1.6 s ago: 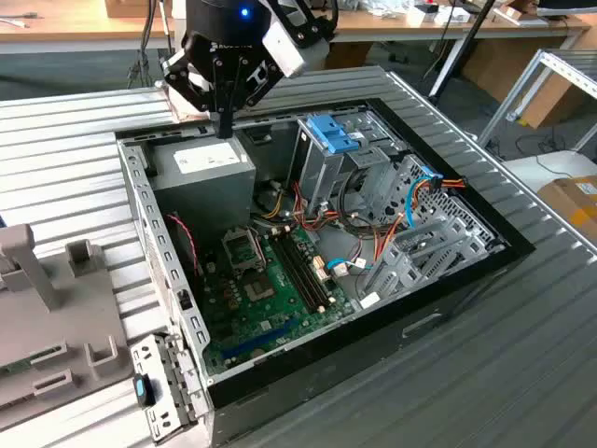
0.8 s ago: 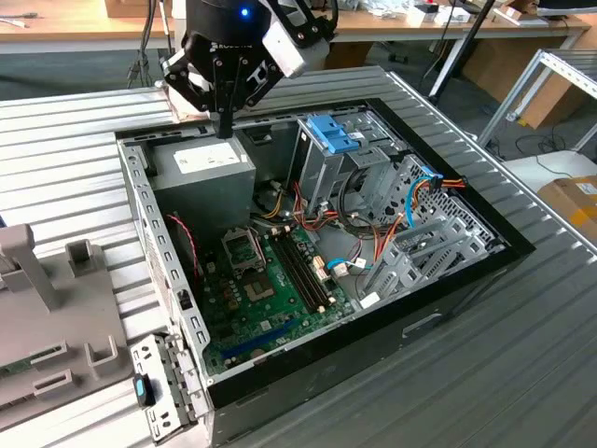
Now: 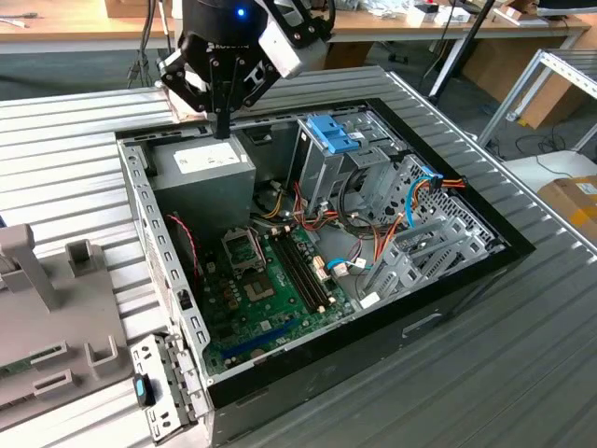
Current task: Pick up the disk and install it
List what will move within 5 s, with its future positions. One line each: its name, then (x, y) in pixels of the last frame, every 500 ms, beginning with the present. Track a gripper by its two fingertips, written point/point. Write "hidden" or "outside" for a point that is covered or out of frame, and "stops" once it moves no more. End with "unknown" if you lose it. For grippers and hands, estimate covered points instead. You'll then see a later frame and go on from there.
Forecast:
gripper: (221, 139)/(221, 139) (215, 140)/(215, 140) (208, 141)/(208, 142) (204, 142)/(203, 142) (194, 144)/(193, 144) (182, 147)/(181, 147) (173, 149)/(173, 149) (166, 150)/(165, 150) (159, 152)/(159, 152) (149, 154)/(149, 154) (140, 156)/(139, 156)

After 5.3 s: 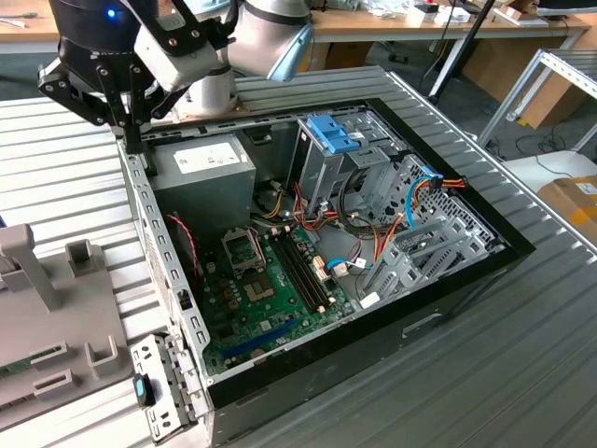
gripper: (134, 157)/(133, 157) (124, 159)/(123, 159) (117, 160)/(116, 160) (105, 163)/(105, 163) (98, 164)/(97, 164) (88, 166)/(88, 166) (76, 169)/(76, 169) (63, 172)/(62, 172) (41, 176)/(40, 176) (30, 178)/(30, 179) (30, 179)/(29, 179)

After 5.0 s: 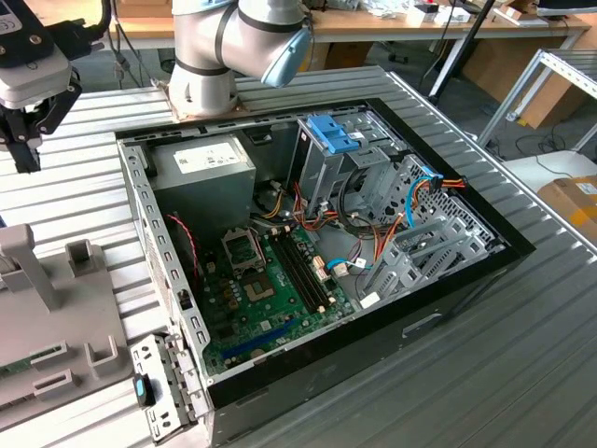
gripper: (30, 179)/(29, 179) (25, 180)/(24, 180) (5, 184)/(4, 184) outside outside outside outside outside outside outside outside

